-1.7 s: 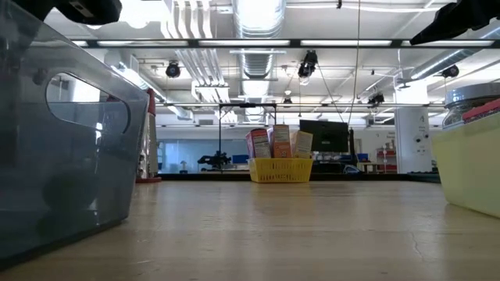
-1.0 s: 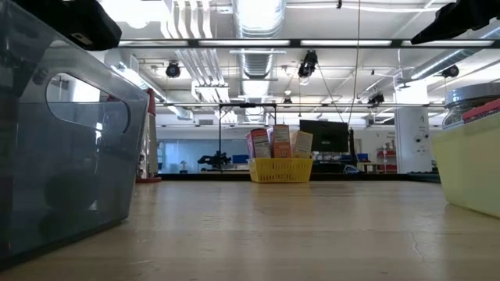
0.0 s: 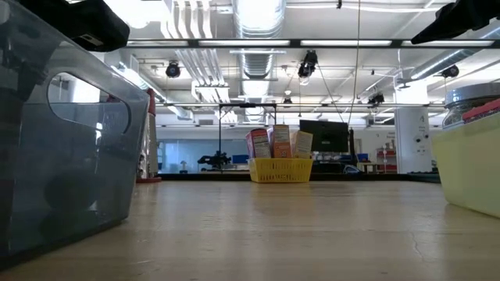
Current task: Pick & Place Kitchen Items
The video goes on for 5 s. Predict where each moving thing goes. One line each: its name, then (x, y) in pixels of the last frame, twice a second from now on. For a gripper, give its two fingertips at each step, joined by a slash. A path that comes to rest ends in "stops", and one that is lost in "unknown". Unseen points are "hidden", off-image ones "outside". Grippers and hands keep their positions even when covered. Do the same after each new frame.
translucent gray plastic bin: (65, 140) (74, 140) (83, 140) stops
green sauce bottle: (65, 194) (82, 193) (100, 192) stops
red-capped sauce bottle: (5, 144) (17, 136) (29, 127) stops
robot's left gripper: (26, 100)/outside (29, 101)/outside (87, 96)/(29, 88) (82, 51)/(26, 32) (126, 54)/(98, 52) (147, 53)/(127, 57) (151, 59)/(131, 55) (131, 86)/(105, 76) (113, 100)/(81, 87) (128, 110)/(101, 93) (127, 120)/(104, 104)

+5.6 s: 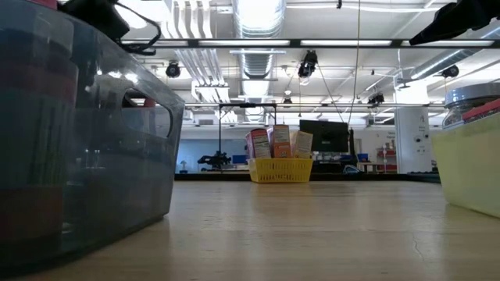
green sauce bottle: (103, 192) (103, 192) (103, 192) (103, 192) (103, 192) (103, 192) (104, 191) (106, 177) (112, 148) (131, 97) (143, 59)
robot's left gripper: (101, 144)/(66, 132) (92, 173)/(53, 166) (85, 177)/(42, 169) (94, 191)/(51, 185) (96, 196)/(55, 192) (90, 195)/(69, 194) (99, 191)/(78, 190) (99, 192)/(78, 192) (121, 163)/(101, 165) (139, 90)/(120, 91) (161, 54)/(142, 58)

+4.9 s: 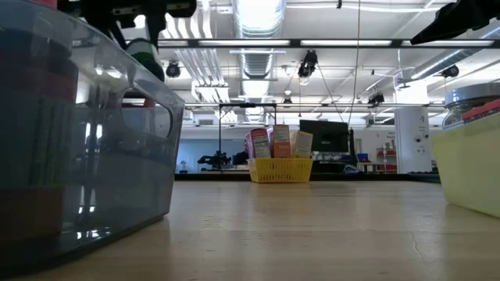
green sauce bottle: (143, 66) (144, 30) (140, 25) (138, 33) (146, 51) (130, 74) (110, 100) (109, 109) (107, 119) (106, 128) (105, 129)
robot's left gripper: (155, 61)/(136, 64) (167, 24)/(147, 30) outside/(143, 8) outside/(152, 11) (182, 10)/(164, 25) (166, 20)/(149, 36) (151, 48)/(134, 63) (147, 69)/(130, 83) (139, 72)/(123, 86) (149, 68)/(133, 81) (150, 65)/(134, 80)

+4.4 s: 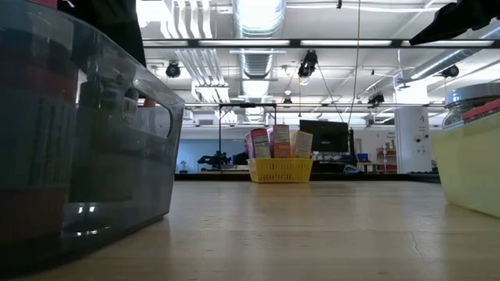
green sauce bottle: (106, 127) (106, 129) (105, 130) (106, 134) (108, 138) (110, 143) stops
robot's left gripper: (147, 69)/(130, 83) (151, 65)/(134, 80) (148, 66)/(132, 81) (147, 66)/(131, 81) (160, 54)/(130, 83) outside/(140, 5) outside outside outside outside (173, 19)/(170, 7)

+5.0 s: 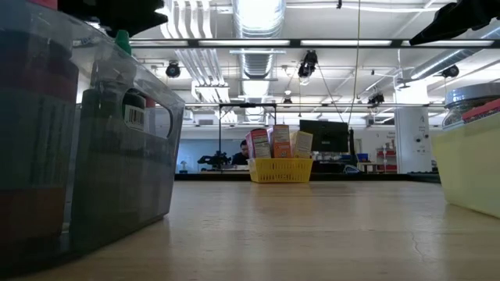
robot's left gripper: (173, 19)/(170, 7) (147, 34)/(141, 26) (136, 47)/(128, 42) (134, 77)/(125, 74) (130, 77)/(111, 70) stops
robot's right gripper: (422, 37)/(410, 44) (422, 37)/(410, 44) (422, 37)/(410, 44) (422, 37)/(410, 44) (422, 37)/(410, 44) (422, 37)/(410, 44) (422, 36)/(410, 44) outside/(383, 21) (402, 47)/(388, 62) (400, 77)/(387, 88) (398, 86)/(385, 96)

